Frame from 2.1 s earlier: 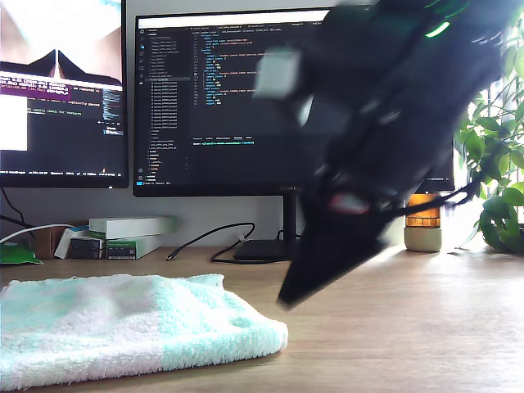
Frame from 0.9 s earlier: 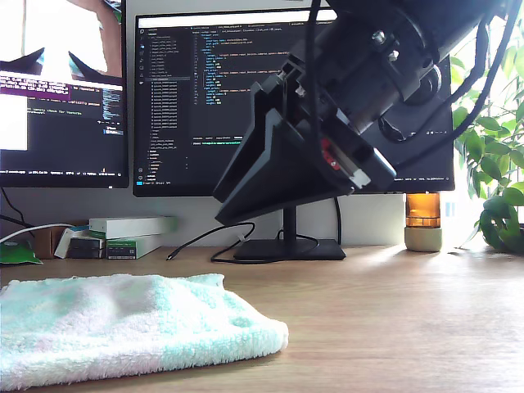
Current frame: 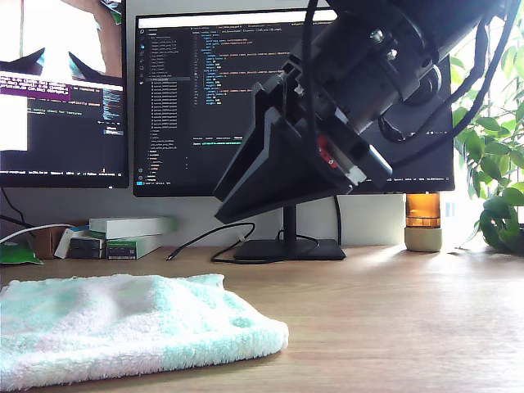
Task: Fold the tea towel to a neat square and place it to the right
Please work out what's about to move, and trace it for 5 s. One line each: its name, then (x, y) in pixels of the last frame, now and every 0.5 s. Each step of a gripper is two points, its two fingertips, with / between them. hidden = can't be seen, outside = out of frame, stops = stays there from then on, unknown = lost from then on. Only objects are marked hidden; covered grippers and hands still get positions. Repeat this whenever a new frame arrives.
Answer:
pastel striped tea towel: (115, 324) (115, 323) (116, 318) (118, 305) (117, 288) (116, 284) (121, 281) (131, 280) (131, 286) (123, 283) (115, 311)
right gripper: (219, 219)/(217, 196) (218, 234)/(215, 208) (208, 261)/(204, 231) (197, 313)/(194, 274) (214, 354)/(215, 299) (235, 340)/(243, 290) (270, 314)/(274, 279) (313, 299)/(312, 274) (307, 276)/(306, 259) (255, 234)/(257, 223) (225, 279)/(228, 269)

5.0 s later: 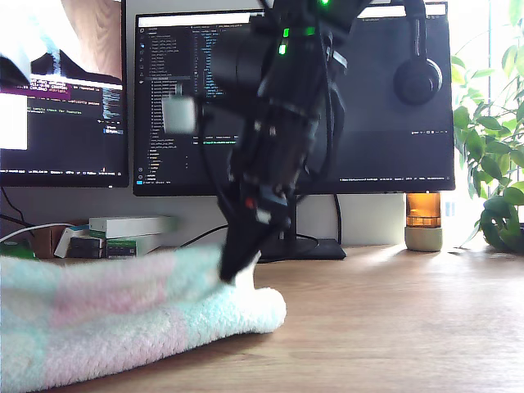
pastel striped tea towel: (115, 311) (113, 314) (113, 318) (113, 321) (113, 324) stops
left gripper: outside outside outside outside outside outside (20, 137)/(22, 133) (16, 142)/(19, 138) (25, 177)/(28, 173) outside outside
right gripper: (225, 279)/(228, 269) (220, 279)/(224, 269) (213, 265)/(216, 254) (206, 251)/(209, 239) (199, 237)/(201, 224) (194, 207)/(197, 199) (197, 181)/(200, 179) (233, 176)/(236, 177) (220, 233)/(224, 234) (215, 276)/(220, 276) (223, 301)/(228, 302)

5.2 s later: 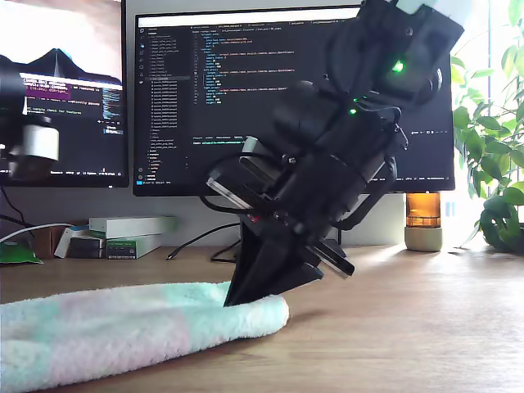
pastel striped tea towel: (117, 327) (130, 325) (160, 324) (183, 325) (208, 321) (224, 318) stops
left gripper: outside (14, 350)/(15, 344) (84, 349)/(87, 343) (153, 354)/(156, 347) (213, 339)/(216, 332) (241, 316)/(244, 311) (235, 282)/(239, 277) (198, 256)/(202, 251) (172, 227)/(176, 222) (166, 244)/(170, 239) (192, 283)/(196, 279)
right gripper: (225, 309)/(231, 309) (227, 305)/(232, 306) (239, 279)/(244, 281) (221, 248)/(226, 250) (237, 214)/(242, 216) (253, 208)/(257, 210) (260, 198)/(264, 199) (271, 159)/(275, 159) (305, 170)/(309, 171) (339, 244)/(333, 237) (341, 304)/(318, 276)

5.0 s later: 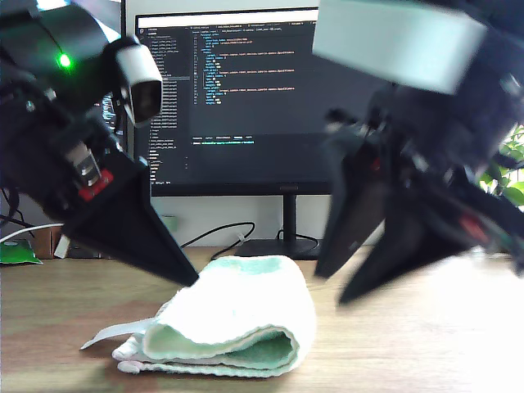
pastel striped tea towel: (228, 318) (224, 321) (221, 323) (216, 326) (205, 301) (199, 287) (197, 275) (196, 267) stops
left gripper: (192, 283)/(196, 278) (196, 285)/(200, 280) (200, 288)/(204, 282) (174, 299)/(180, 292) (144, 267)/(149, 257) (133, 250)/(136, 230) (138, 291)/(132, 241) (130, 283)/(127, 238) (126, 254)/(126, 222) (130, 261)/(127, 223) (139, 293)/(133, 243)
right gripper: (343, 301)/(320, 274) (318, 329)/(302, 295) (292, 357)/(285, 316) (273, 371)/(272, 337) (234, 300)/(236, 270) (210, 257)/(215, 230) (204, 235)/(209, 209) (202, 224)/(207, 198) (206, 226)/(211, 199) stops

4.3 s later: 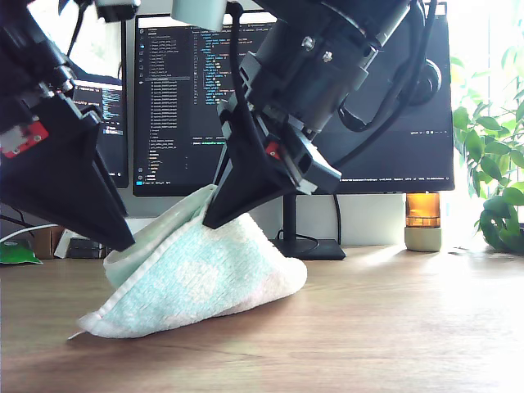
left gripper: (127, 248)/(124, 215) (136, 280)/(131, 235) (145, 312)/(137, 254) (145, 330)/(137, 264) (139, 313)/(133, 254) (138, 291)/(132, 244) (130, 287)/(124, 243) (156, 277)/(145, 236) (170, 269)/(161, 237) (166, 268)/(159, 241) (159, 269)/(153, 245)
right gripper: (208, 225)/(213, 199) (207, 223)/(212, 197) (207, 221)/(212, 195) (207, 220)/(212, 194) (211, 220)/(216, 194) (215, 219)/(220, 193) (213, 219)/(218, 193) (213, 219)/(218, 193) (213, 219)/(218, 193) (221, 231)/(226, 204) (231, 245)/(236, 218)

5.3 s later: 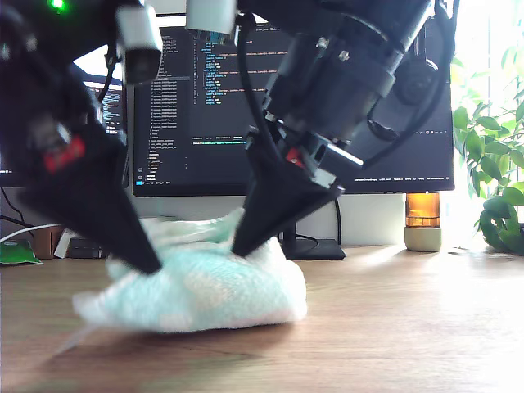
pastel striped tea towel: (205, 278) (205, 274) (237, 280) (243, 282) (239, 267) (233, 262) (231, 269) (243, 269) (259, 266) (249, 275) (260, 283)
left gripper: (154, 269)/(150, 248) (161, 227)/(159, 213) (201, 227)/(195, 211) (207, 237)/(202, 222) (206, 214)/(201, 203) (204, 206)/(200, 196) (200, 212)/(196, 199) (195, 189)/(192, 177) (215, 186)/(210, 174) (215, 201)/(211, 190) (228, 225)/(224, 216)
right gripper: (237, 253)/(242, 227) (276, 237)/(278, 219) (294, 223)/(303, 214) (285, 228)/(295, 220) (279, 218)/(288, 212) (284, 218)/(294, 211) (299, 226)/(310, 218) (308, 197)/(319, 192) (305, 196)/(317, 190) (295, 224)/(307, 218) (301, 235)/(314, 230)

